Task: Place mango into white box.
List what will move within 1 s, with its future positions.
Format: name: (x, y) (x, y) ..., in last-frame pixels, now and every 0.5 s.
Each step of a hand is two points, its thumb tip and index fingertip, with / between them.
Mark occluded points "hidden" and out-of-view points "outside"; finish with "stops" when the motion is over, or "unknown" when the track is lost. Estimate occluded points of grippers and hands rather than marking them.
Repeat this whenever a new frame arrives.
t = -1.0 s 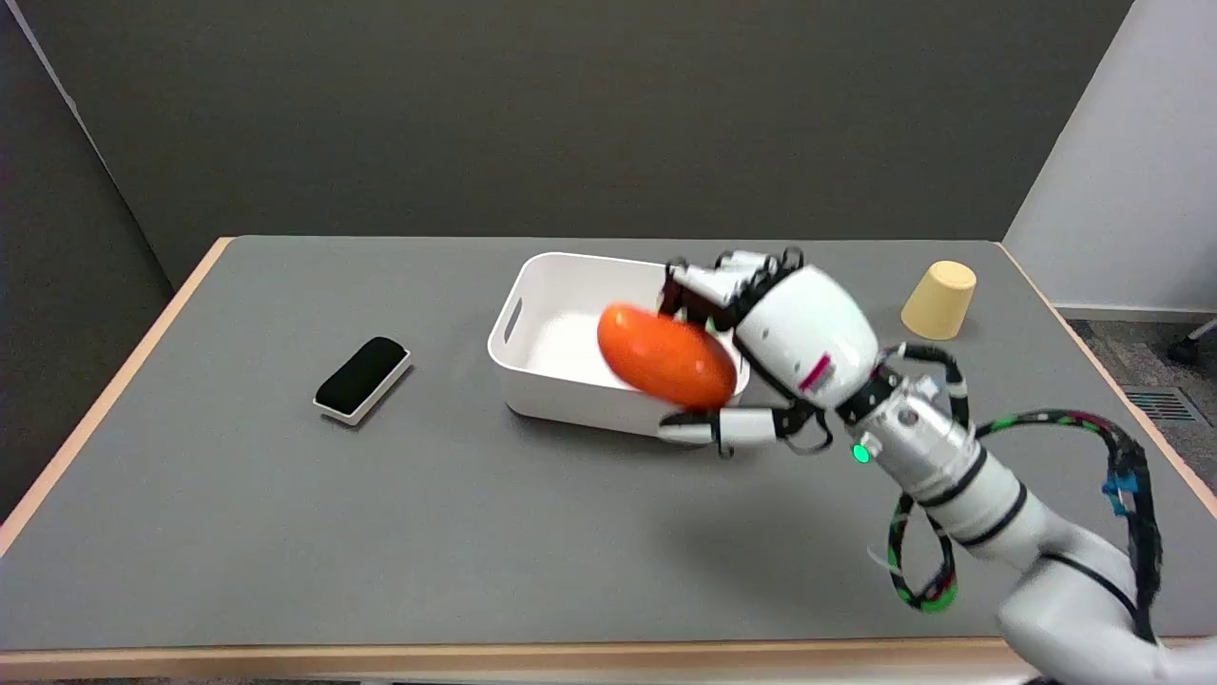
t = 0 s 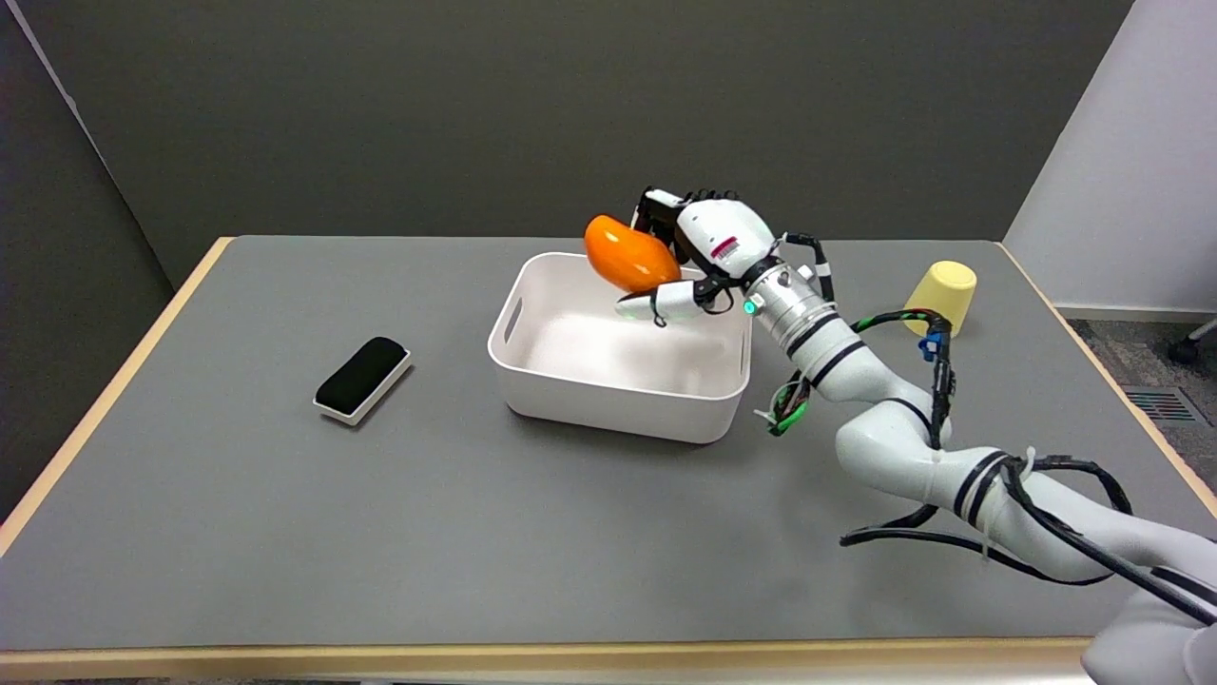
orange mango: (631, 255) (639, 309) (641, 320)
white five-fingered robot hand: (618, 306)/(637, 226) (620, 316)/(634, 223) (661, 287)/(679, 185)

